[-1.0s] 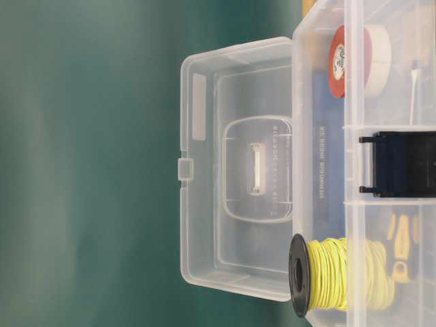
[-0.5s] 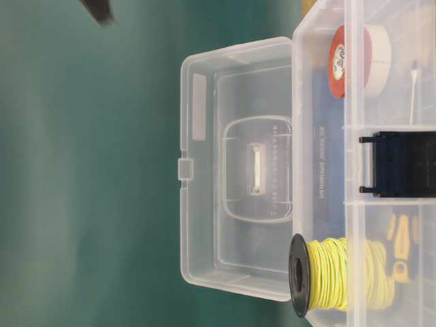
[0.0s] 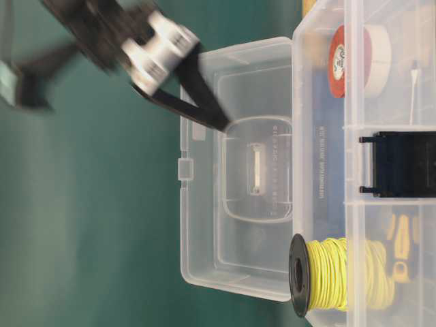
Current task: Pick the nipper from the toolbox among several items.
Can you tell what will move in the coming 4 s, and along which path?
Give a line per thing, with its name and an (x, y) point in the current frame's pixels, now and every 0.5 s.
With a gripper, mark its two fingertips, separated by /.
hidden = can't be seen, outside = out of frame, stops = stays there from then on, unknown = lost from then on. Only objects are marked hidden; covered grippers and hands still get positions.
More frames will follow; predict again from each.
black robot gripper: (224, 131)/(230, 123) (347, 171)/(349, 162) (373, 178)/(373, 169) (298, 169)/(298, 157) (288, 153)/(288, 138) (370, 140)/(370, 122) (410, 122)/(413, 101) (271, 83)/(288, 60) outside

